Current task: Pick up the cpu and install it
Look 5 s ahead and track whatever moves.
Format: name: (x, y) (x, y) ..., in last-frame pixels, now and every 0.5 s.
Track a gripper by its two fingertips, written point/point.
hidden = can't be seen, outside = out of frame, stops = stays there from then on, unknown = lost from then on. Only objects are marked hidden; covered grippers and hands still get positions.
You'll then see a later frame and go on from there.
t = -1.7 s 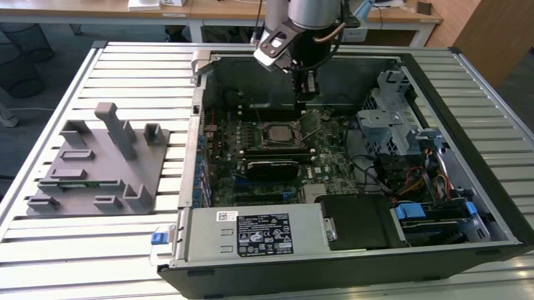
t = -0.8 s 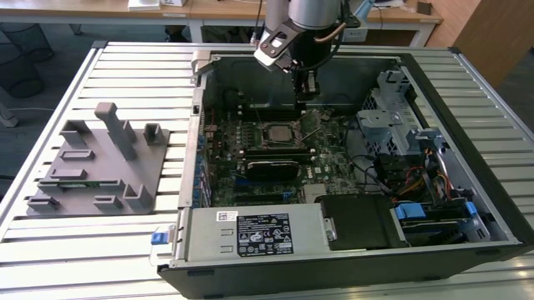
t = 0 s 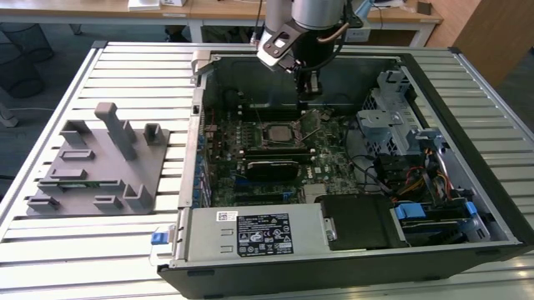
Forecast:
gripper: (301, 113)/(301, 113) (301, 113)/(301, 113) (302, 113)/(302, 113) (309, 113)/(309, 113) (313, 114)/(313, 114) (315, 116)/(315, 116) (321, 116)/(321, 116) (325, 117)/(324, 117) stops

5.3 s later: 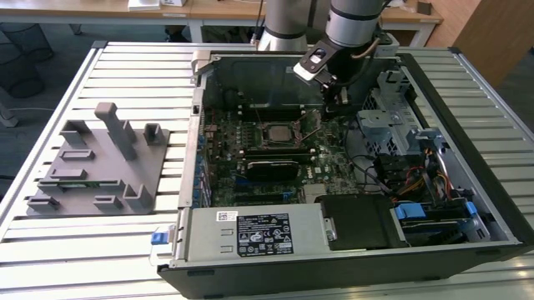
metal CPU socket retention bracket: (310, 126) (309, 125) (308, 125) (306, 124) (305, 123) (303, 123) (302, 122) (301, 122) stops
gripper: (325, 122)/(325, 121) (324, 122)/(324, 122) (321, 122)/(320, 122) (318, 122)/(318, 122) (316, 122)/(316, 122) (314, 123)/(314, 122) (312, 123)/(312, 122) (310, 123)/(310, 123) (308, 123)/(308, 123) stops

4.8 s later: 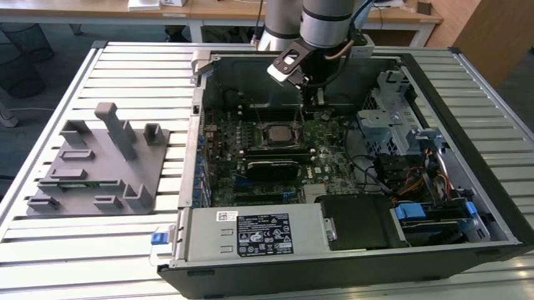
metal CPU socket retention bracket: (298, 122) (295, 122) (285, 129) stops
gripper: (306, 123)/(306, 123) (304, 123)/(304, 123) (302, 123)/(302, 123) (301, 123)/(301, 123) (299, 123)/(299, 123) (296, 123)/(296, 123) (291, 124)/(291, 124) (289, 124)/(289, 124) (289, 124)/(288, 124) (285, 125)/(285, 124) (280, 126)/(280, 125)

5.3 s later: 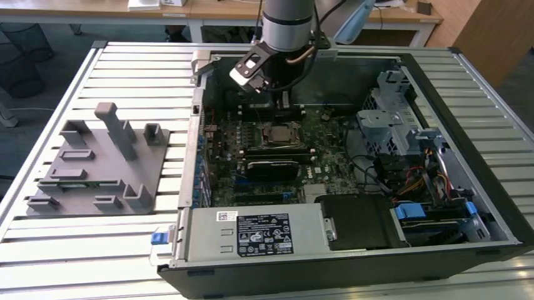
gripper: (277, 126)/(277, 126) (273, 127)/(273, 127) (271, 130)/(271, 130) (270, 133)/(270, 132) (269, 134)/(269, 134) (268, 136)/(268, 135) stops

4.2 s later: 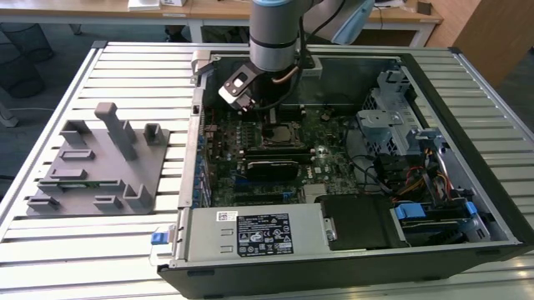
gripper: (267, 139)/(267, 139) (266, 139)/(266, 139) (267, 138)/(266, 138) (266, 138)/(266, 137) (267, 136)/(267, 136) (268, 135)/(268, 135) (273, 135)/(273, 135) (276, 135)/(276, 135) stops

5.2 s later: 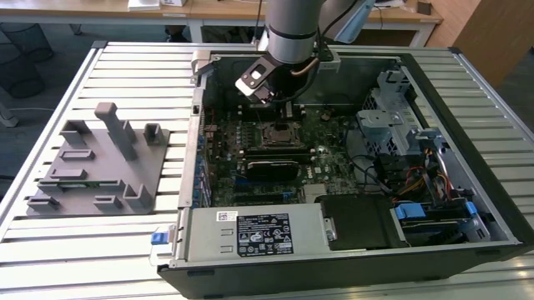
gripper: (279, 133)/(279, 133) (280, 130)/(280, 130) (281, 124)/(280, 124) (281, 117)/(281, 117) (282, 111)/(282, 111) (283, 107)/(282, 107) stops

